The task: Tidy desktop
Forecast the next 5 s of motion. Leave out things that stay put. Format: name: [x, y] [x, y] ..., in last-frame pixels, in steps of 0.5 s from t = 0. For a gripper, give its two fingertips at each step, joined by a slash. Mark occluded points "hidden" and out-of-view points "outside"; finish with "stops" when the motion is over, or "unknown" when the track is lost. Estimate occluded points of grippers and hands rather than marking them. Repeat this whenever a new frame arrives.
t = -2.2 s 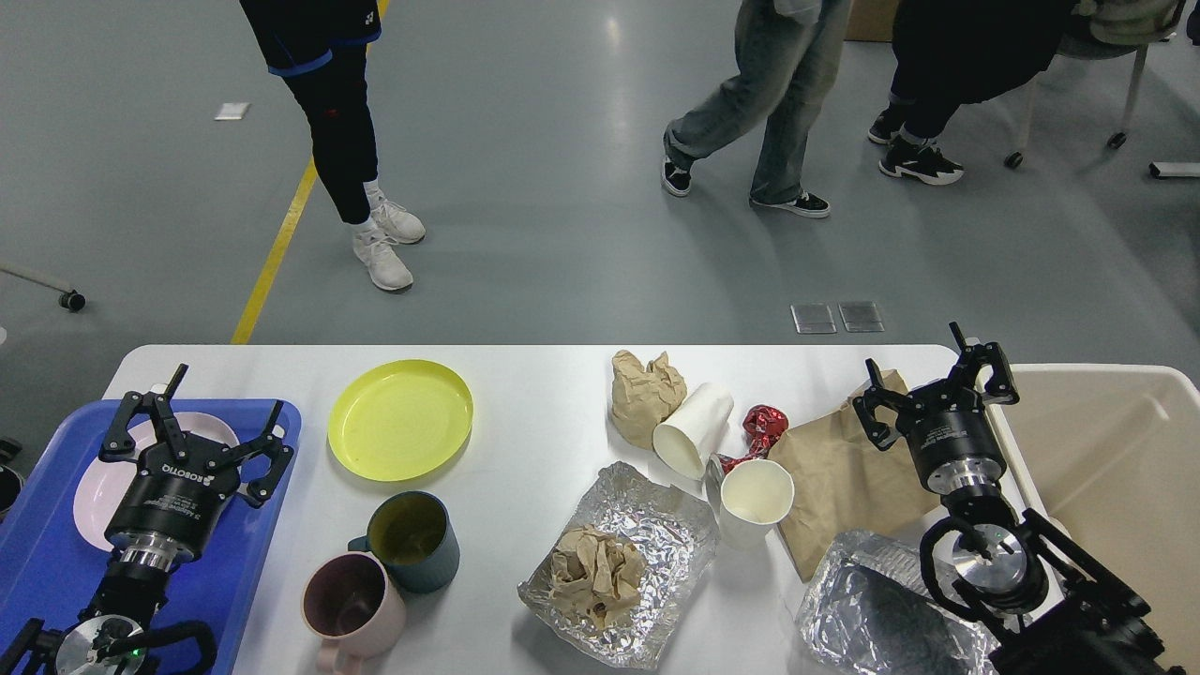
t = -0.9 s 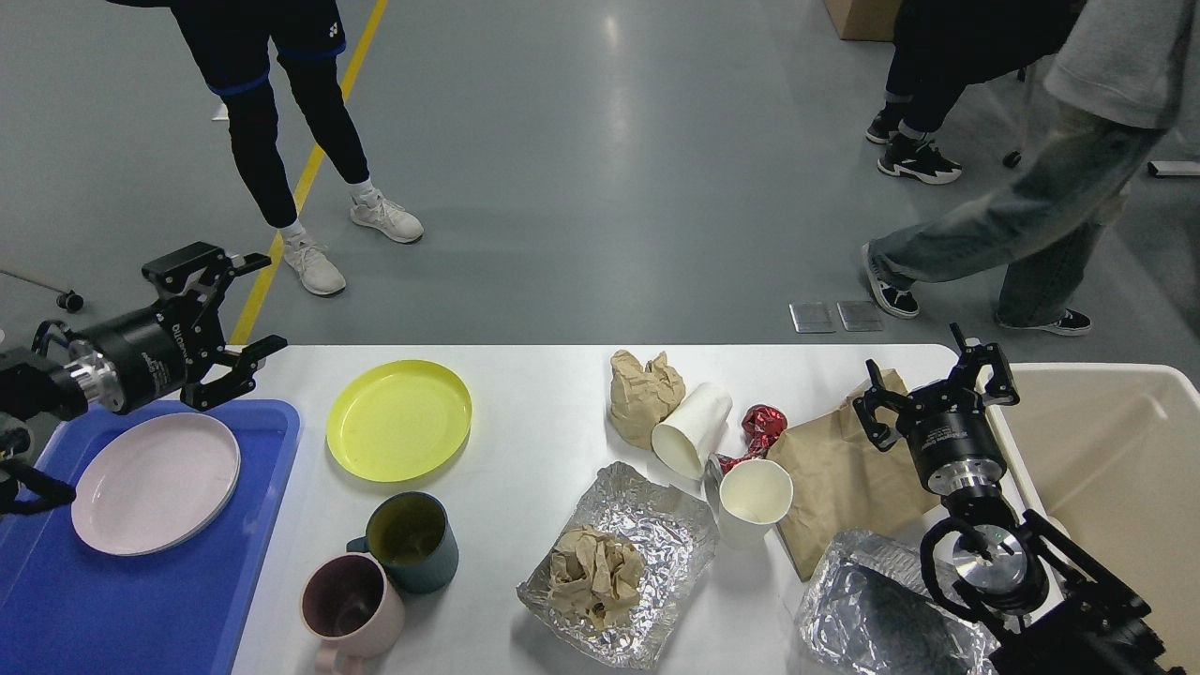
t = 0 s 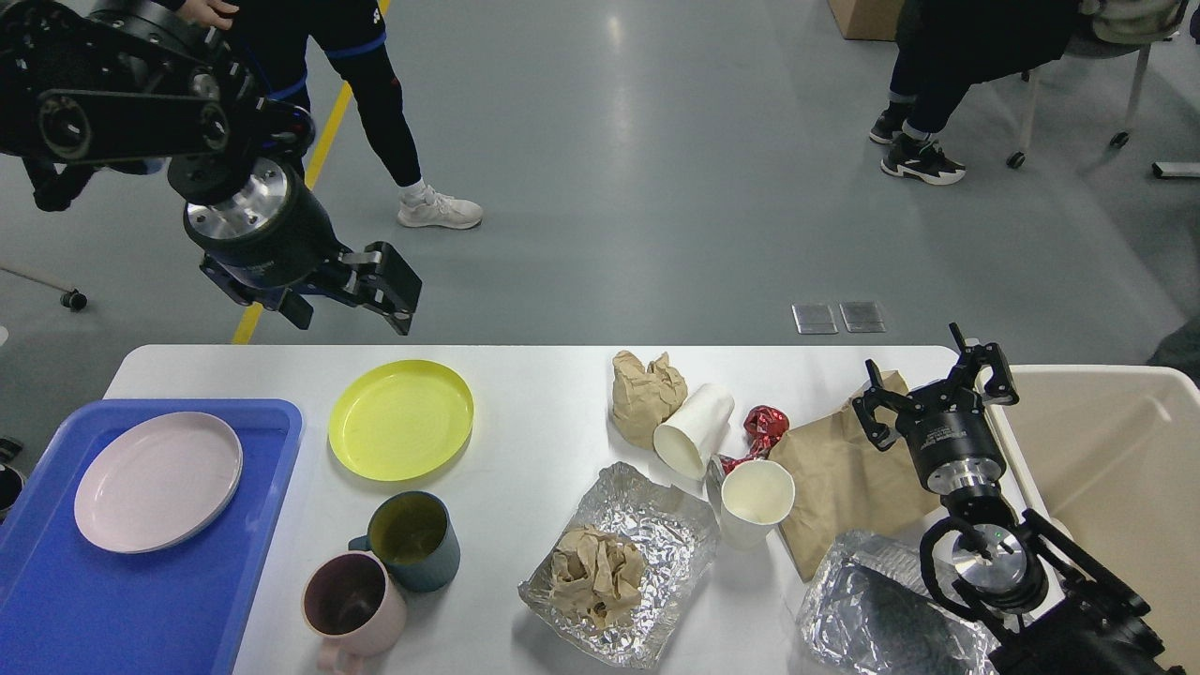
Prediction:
pink mug: [353, 609] [353, 609] [353, 609] [353, 609] [353, 609] [353, 609] [345, 609] [326, 607] [307, 606] [251, 548] [184, 476]
robot's left gripper: [408, 316]/[318, 311] [424, 333]/[318, 339] [359, 334]/[247, 354] [340, 472]/[237, 490] [317, 585]/[226, 608] [344, 597]/[267, 621] [340, 615]/[313, 624] [324, 624]/[324, 624] [292, 634]/[292, 634] [231, 522]/[231, 522] [154, 478]/[154, 478]

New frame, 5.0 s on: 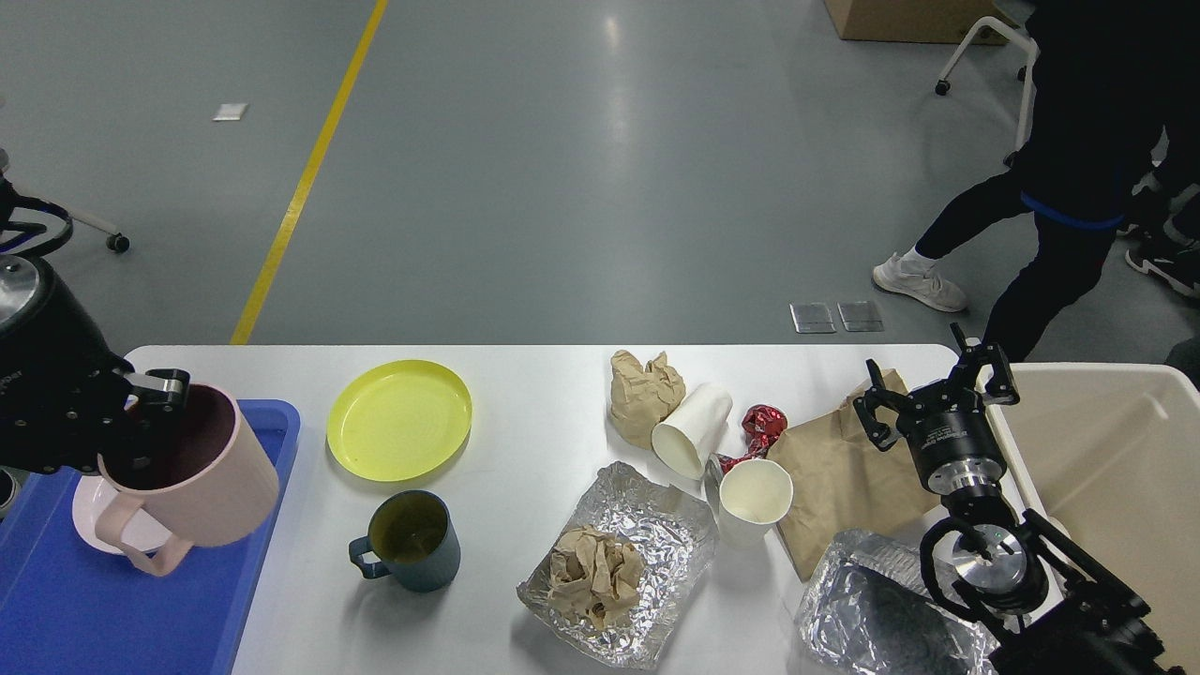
pink mug: [189, 474] [13, 527] hidden [15, 614] [24, 626] stops
robot's left gripper: [159, 479]/[159, 479] outside outside outside outside outside [1, 603]/outside [68, 494]/outside [296, 396]/[179, 402] [366, 425]/[252, 431] [381, 464]/[285, 472]

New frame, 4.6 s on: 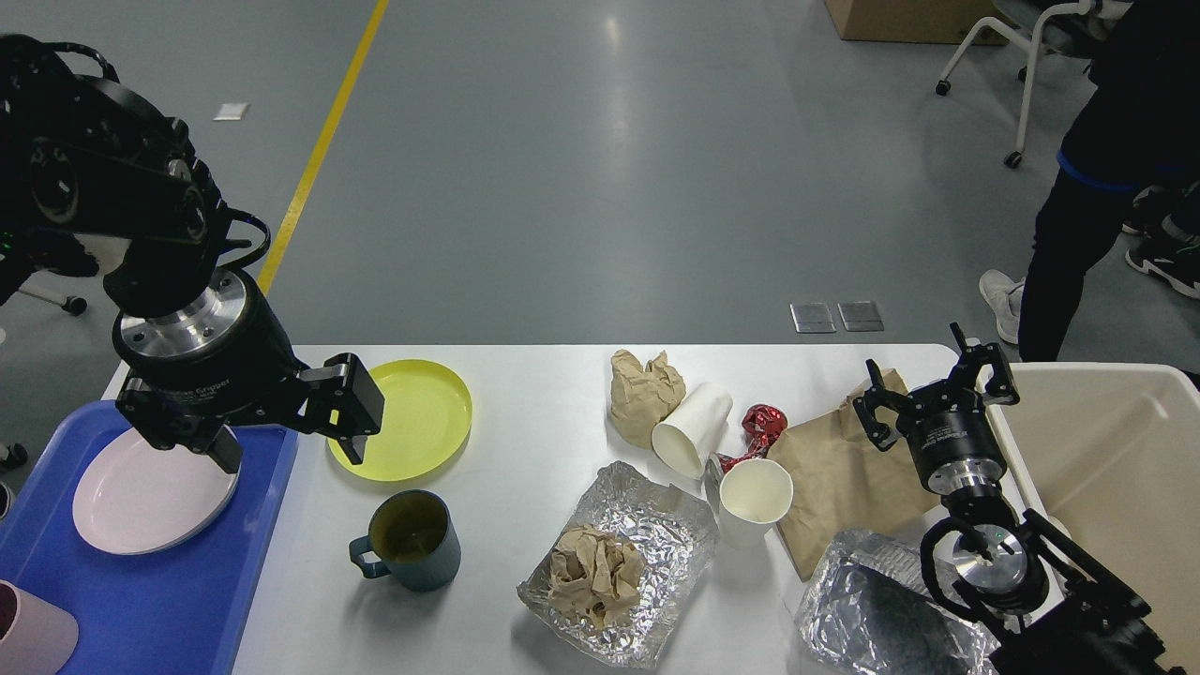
dark teal mug: [411, 542] [411, 542] [411, 542] [415, 546] [419, 542] [426, 532] [420, 528] [400, 515] [360, 474] [305, 426] [227, 503]
robot's left gripper: [361, 452]/[251, 459] [392, 476]/[301, 484] [425, 504]/[345, 501] [437, 523]/[360, 525] [422, 507]/[347, 512] [430, 502]/[379, 507] [387, 526]/[387, 526] [391, 525]/[391, 525] [311, 464]/[311, 464] [274, 430]/[274, 430] [137, 472]/[137, 472]

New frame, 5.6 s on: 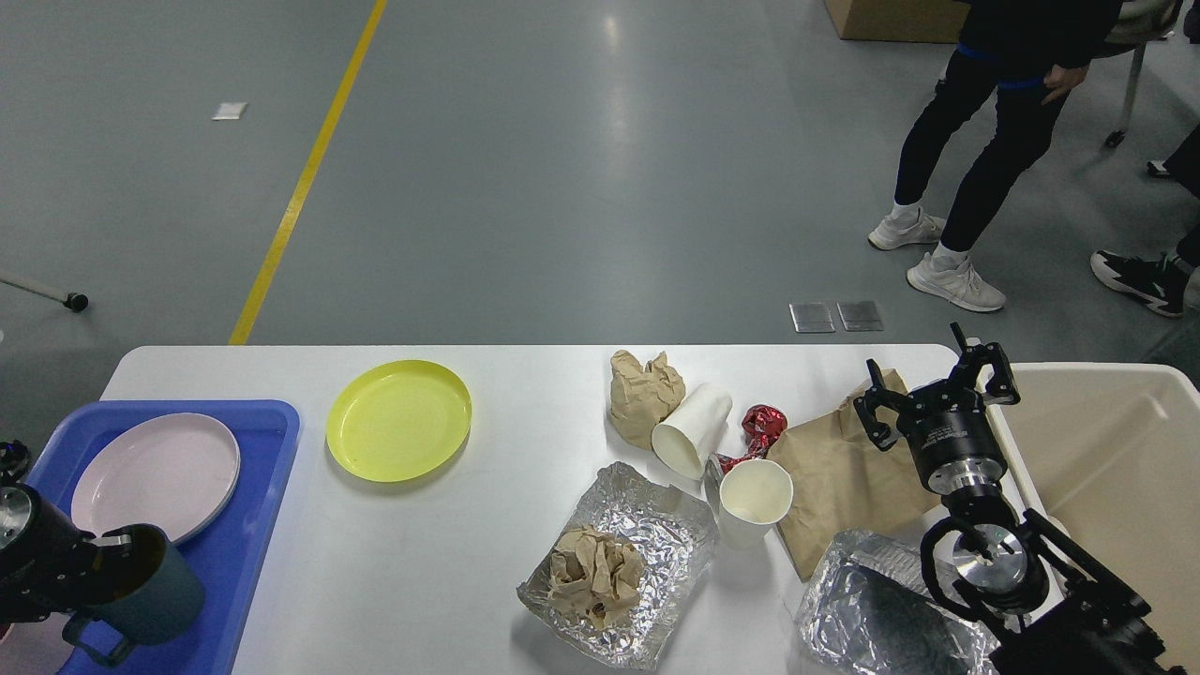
dark teal mug: [137, 591] [145, 610] stops
robot's left gripper: [106, 596]/[106, 596] [109, 630]/[101, 633] [150, 605]/[59, 647] [122, 589]/[24, 631] [115, 502]/[3, 536] [270, 327]/[153, 350] [300, 340]/[186, 371] [320, 328]/[221, 365] [341, 380]/[285, 438] [335, 411]/[302, 474] [352, 434]/[319, 490]

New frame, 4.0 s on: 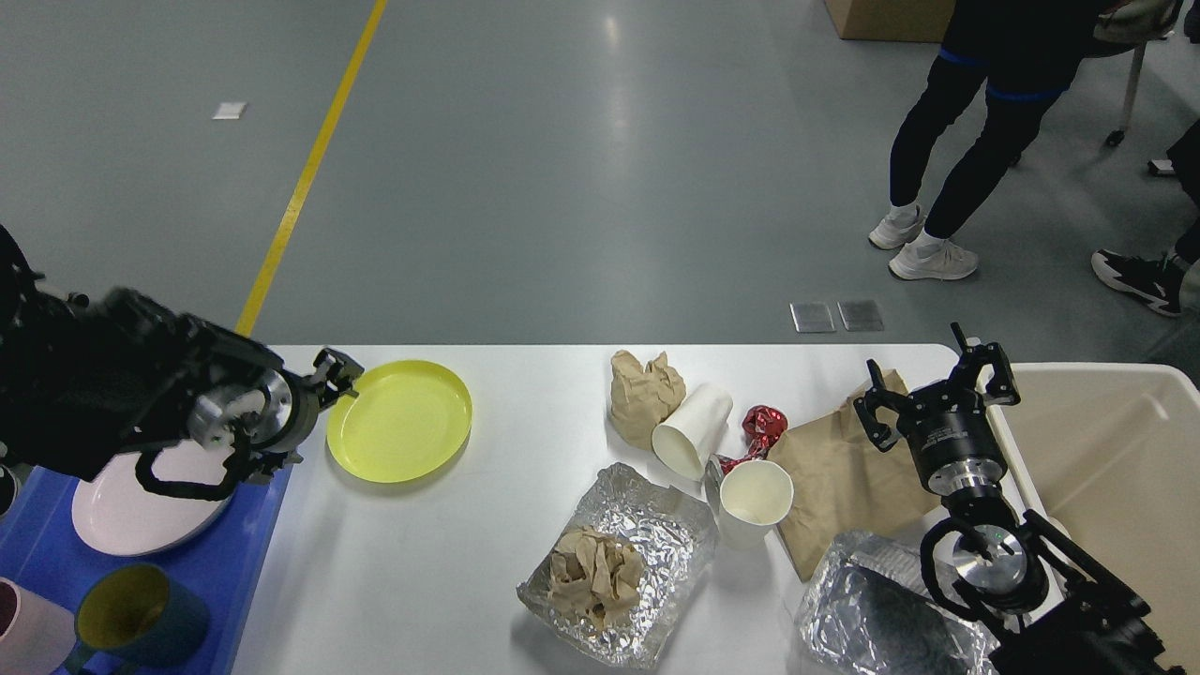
yellow plate: [401, 420] [401, 420] [401, 420] [401, 420] [401, 420] [401, 420] [409, 421] [373, 360] [327, 305] [249, 315] [198, 380]
robot's left gripper: [343, 386]/[290, 445] [337, 414]/[304, 477] [352, 435]/[319, 490] [355, 456]/[342, 481] [361, 466]/[353, 484] [360, 473]/[357, 479] [369, 479]/[369, 479] [321, 425]/[321, 425] [235, 346]/[235, 346] [159, 358]/[159, 358] [72, 448]/[72, 448]

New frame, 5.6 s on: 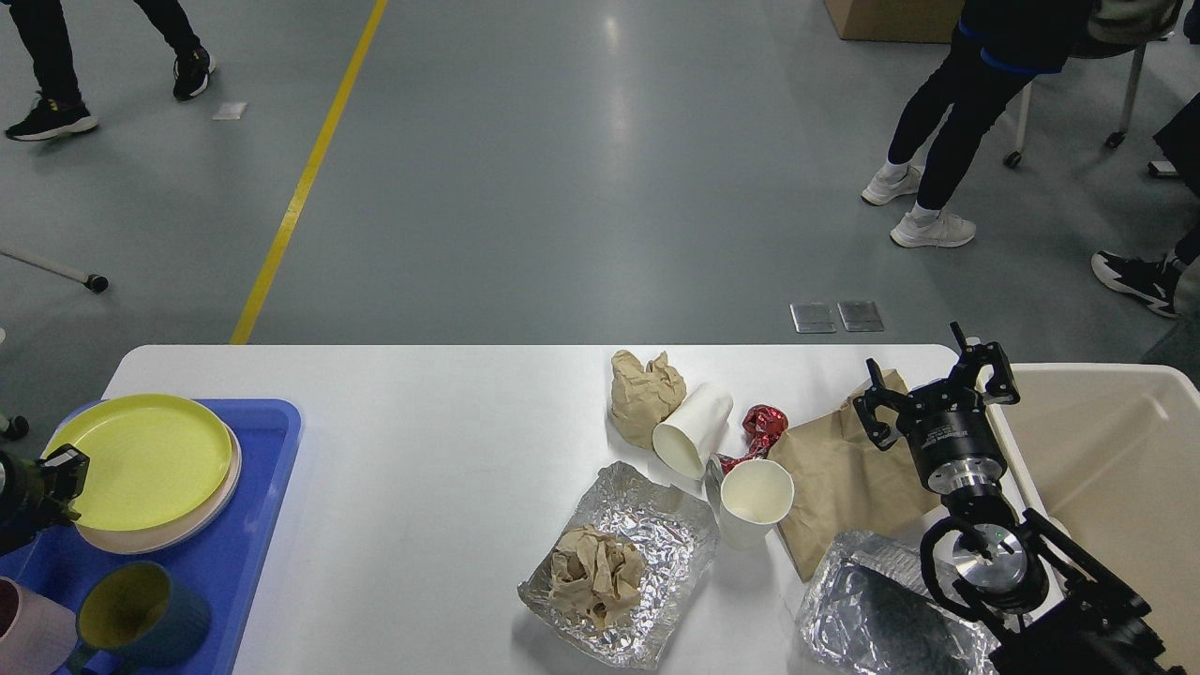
yellow plate: [139, 461] [167, 469] [172, 472] [180, 478] [159, 467] [165, 476] [175, 479] [184, 480] stops
pale pink plate: [158, 484] [175, 484] [180, 485] [184, 486] [189, 482] [187, 482] hidden hidden hidden hidden hidden
robot's left gripper: [59, 512]/[59, 512] [106, 502]/[72, 537] [106, 476]/[46, 540] [118, 505]/[70, 559] [106, 486]/[47, 555] [110, 495]/[51, 565] [111, 492]/[51, 562] [122, 379]/[70, 449] [148, 183]/[159, 269] [182, 187]/[260, 240] [192, 294]/[272, 329]

